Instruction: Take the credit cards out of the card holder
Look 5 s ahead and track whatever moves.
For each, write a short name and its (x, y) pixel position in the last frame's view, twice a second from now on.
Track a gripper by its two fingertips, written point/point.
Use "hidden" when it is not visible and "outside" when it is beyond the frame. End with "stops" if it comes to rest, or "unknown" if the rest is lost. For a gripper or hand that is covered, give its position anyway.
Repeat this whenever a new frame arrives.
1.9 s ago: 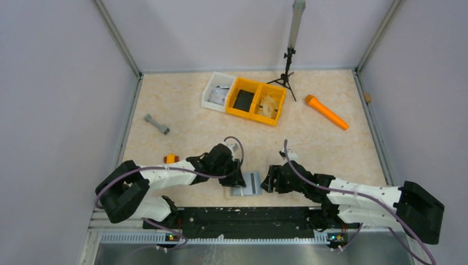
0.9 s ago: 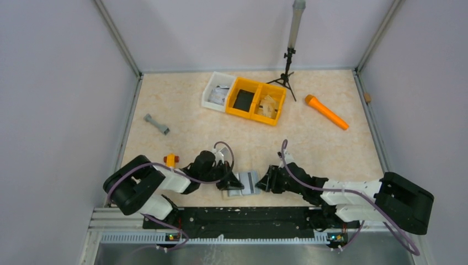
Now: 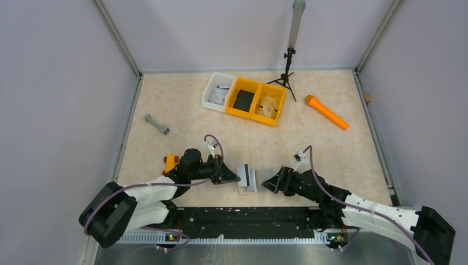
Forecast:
silver card with black stripe: (244, 175) (229, 129) (220, 108) hidden hidden hidden hidden (220, 94) stops
robot's left gripper: (240, 178)/(240, 178) (227, 134)/(227, 134) (207, 100)/(207, 100) (210, 91)/(210, 91) (216, 89)/(216, 89) (213, 88)/(213, 89) (210, 83)/(213, 94) (208, 95)/(228, 104) (228, 164)/(242, 163) (236, 178)/(248, 177) (235, 180)/(246, 178)
robot's right gripper: (263, 183)/(274, 184) (265, 171)/(277, 171) (265, 164)/(278, 162) (268, 166)/(281, 163) (272, 166)/(285, 163) (273, 165)/(286, 163) (272, 166)/(285, 163) (271, 172)/(287, 170) (278, 175)/(293, 175) (278, 172)/(286, 173) (279, 169)/(279, 169)

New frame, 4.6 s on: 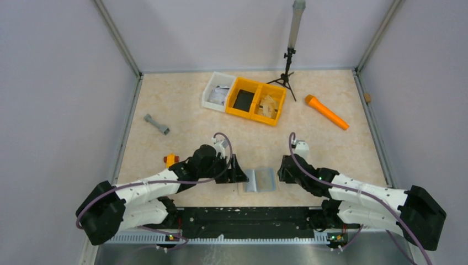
robot's left gripper: (236, 179)/(248, 179) (236, 179)/(245, 178) (245, 182)/(257, 183) (250, 183)/(263, 183) (252, 184)/(264, 185) (255, 187)/(258, 188) (254, 190)/(255, 190) (259, 191)/(259, 191) stops
robot's right gripper: (280, 172)/(284, 172) (278, 169)/(278, 169) (272, 170)/(272, 170) (269, 171)/(269, 171) (268, 172)/(268, 172) (269, 172)/(269, 172) (268, 170)/(274, 171) (271, 177)/(280, 177) (272, 183)/(274, 183) (269, 183)/(270, 183) (268, 183)/(268, 183)

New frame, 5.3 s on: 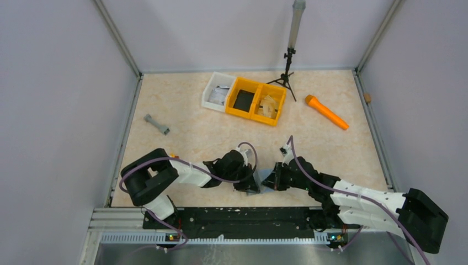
robot's left gripper: (258, 191)/(259, 191) (240, 189)/(249, 189) (236, 189)/(251, 190) (235, 185)/(254, 188) (241, 187)/(259, 190) (239, 188)/(245, 188) (245, 188)/(245, 188) (237, 186)/(247, 187) (232, 181)/(240, 181) (243, 180)/(246, 179) (247, 179)/(252, 178)

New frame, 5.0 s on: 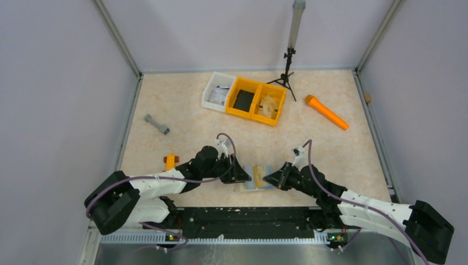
folding card holder with blue sleeves: (257, 178) (258, 179) (258, 179) (258, 177) (260, 172) (258, 171) (255, 171) (269, 175) (273, 179) stops
gold card: (260, 176) (260, 177) (261, 176) (260, 174) (259, 171) (258, 169) (256, 168) (254, 163) (258, 132) (266, 115) (268, 110)
robot's left gripper: (246, 179)/(251, 178) (245, 177)/(250, 177) (256, 177)/(260, 176) (255, 176)/(260, 174) (252, 176)/(257, 175) (258, 174)/(259, 173) (256, 172)/(256, 172) (252, 171)/(252, 171) (257, 137)/(257, 137) (255, 115)/(255, 115) (261, 98)/(261, 98)
robot's right gripper: (264, 177)/(264, 177) (266, 180)/(266, 180) (265, 178)/(265, 178) (265, 175)/(265, 175) (264, 173)/(264, 173) (263, 171)/(263, 171) (264, 171)/(264, 171) (270, 170)/(270, 170) (274, 178)/(274, 178) stops

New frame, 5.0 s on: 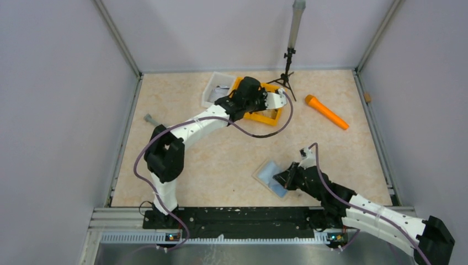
robot's left gripper: (260, 99)/(260, 99) (263, 98)/(263, 98) (265, 94)/(265, 94) (265, 94)/(264, 100) (250, 86)/(259, 106) (228, 129)/(247, 134) (245, 161)/(257, 162) (252, 173)/(260, 174) (251, 175)/(259, 177) (252, 175)/(262, 176) (254, 180)/(255, 180)
robot's right gripper: (275, 176)/(275, 176) (275, 176)/(275, 176) (276, 176)/(276, 176) (277, 177)/(277, 177) (278, 177)/(278, 177) (274, 173)/(274, 173) (269, 173)/(269, 173) (264, 177)/(264, 177) (259, 177)/(263, 177) (270, 179)/(278, 180) (271, 183)/(277, 184)

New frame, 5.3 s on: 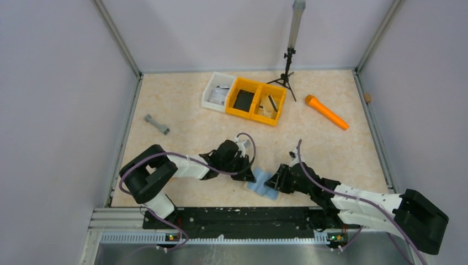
robot's left gripper: (255, 181)/(256, 181) (254, 182)/(254, 182) (250, 179)/(251, 179) (249, 180)/(250, 180) (260, 182)/(261, 182) (267, 178)/(275, 178) (242, 182)/(255, 183) (231, 180)/(244, 181) (226, 180)/(240, 181) (227, 179)/(241, 179) (217, 169)/(233, 169)
robot's right gripper: (266, 183)/(270, 184) (267, 180)/(273, 181) (277, 184)/(290, 185) (284, 186)/(285, 186) (277, 174)/(277, 174) (269, 174)/(269, 174) (266, 171)/(266, 171) (257, 171)/(258, 171) (248, 170)/(254, 170) (250, 171)/(256, 172) (250, 164)/(257, 161)

